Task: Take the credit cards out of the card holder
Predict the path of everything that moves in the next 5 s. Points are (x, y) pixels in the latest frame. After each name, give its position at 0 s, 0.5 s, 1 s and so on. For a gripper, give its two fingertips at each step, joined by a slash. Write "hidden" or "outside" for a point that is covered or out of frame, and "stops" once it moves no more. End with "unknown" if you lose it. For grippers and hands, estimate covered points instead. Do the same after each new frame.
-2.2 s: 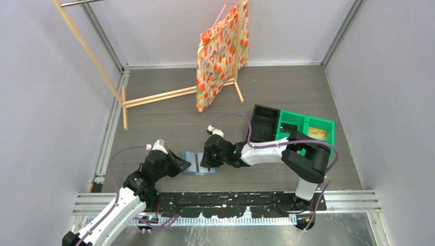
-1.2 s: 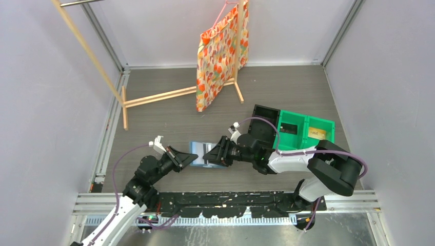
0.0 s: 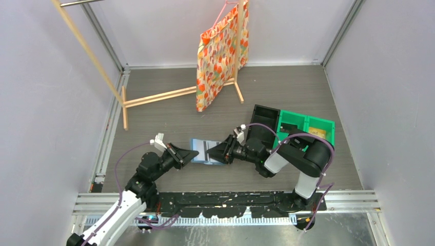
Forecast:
silver striped credit card: (203, 151) (203, 150) (203, 148) (203, 147) (203, 146) (207, 145) (220, 141) (252, 129) (269, 122) hidden hidden
robot's right gripper: (207, 151)/(208, 155) (207, 150)/(208, 154) (206, 148)/(207, 153) (207, 149)/(207, 153) (208, 149)/(208, 150) (212, 150)/(212, 150) (222, 146)/(222, 146) (246, 125)/(246, 125) (279, 130)/(279, 130) (276, 119)/(276, 119) (271, 114)/(271, 114)

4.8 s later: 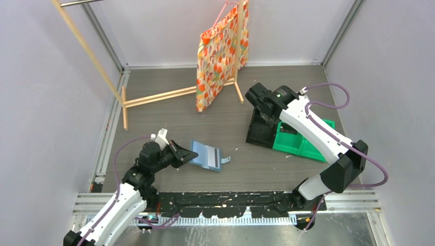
blue card holder: (207, 156) (205, 158) (203, 160) (202, 160) (202, 161) (201, 161) (202, 162) (201, 163) stops
silver striped credit card: (213, 157) (211, 159) (209, 162) (208, 162) stops
robot's left gripper: (196, 154)/(196, 153) (194, 157)/(194, 156) (193, 159)/(193, 159) (192, 159)/(192, 159) (191, 160)/(191, 159) (191, 160)/(191, 159) (191, 160)/(191, 160) stops
robot's right gripper: (273, 116)/(273, 116) (267, 113)/(267, 113) (263, 117)/(263, 117) (260, 118)/(260, 118) (259, 111)/(259, 117) (260, 107)/(260, 114) (258, 103)/(258, 109) (250, 98)/(253, 104) (223, 145)/(230, 146) (217, 168)/(226, 168) (206, 157)/(213, 157)

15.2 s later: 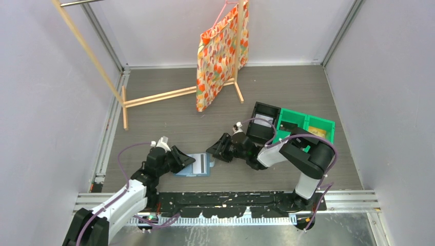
blue card holder: (193, 165) (194, 165) (194, 166) (196, 165) (197, 165) (199, 165) (201, 165) stops
silver striped credit card: (199, 164) (199, 165) (199, 167) (201, 167) (203, 166) (205, 166) (207, 166) (208, 165) stops
robot's left gripper: (191, 163)/(194, 160) (191, 163)/(194, 160) (191, 163)/(194, 160) (190, 166)/(194, 163) (193, 165)/(196, 162) (195, 164)/(199, 160) (197, 165)/(201, 161) (201, 166)/(205, 163) stops
robot's right gripper: (207, 150)/(213, 154) (203, 151)/(207, 155) (218, 150)/(223, 155) (222, 163)/(228, 168) (210, 169)/(217, 174) (212, 166)/(218, 171) (210, 165)/(216, 170) (213, 164)/(219, 169) (213, 165)/(217, 169) (216, 163)/(220, 166) (216, 160)/(221, 161)

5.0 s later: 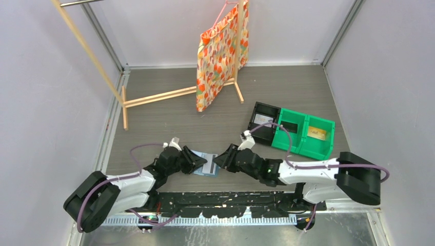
robot's left gripper: (203, 164)/(206, 160) (203, 163)/(206, 160) (202, 165)/(204, 162) (201, 166)/(203, 163) (202, 165)/(203, 164) (200, 164)/(200, 163) (196, 166)/(196, 165) (194, 158)/(194, 157) (194, 167)/(197, 164) (197, 166)/(200, 163) (199, 165)/(202, 162)

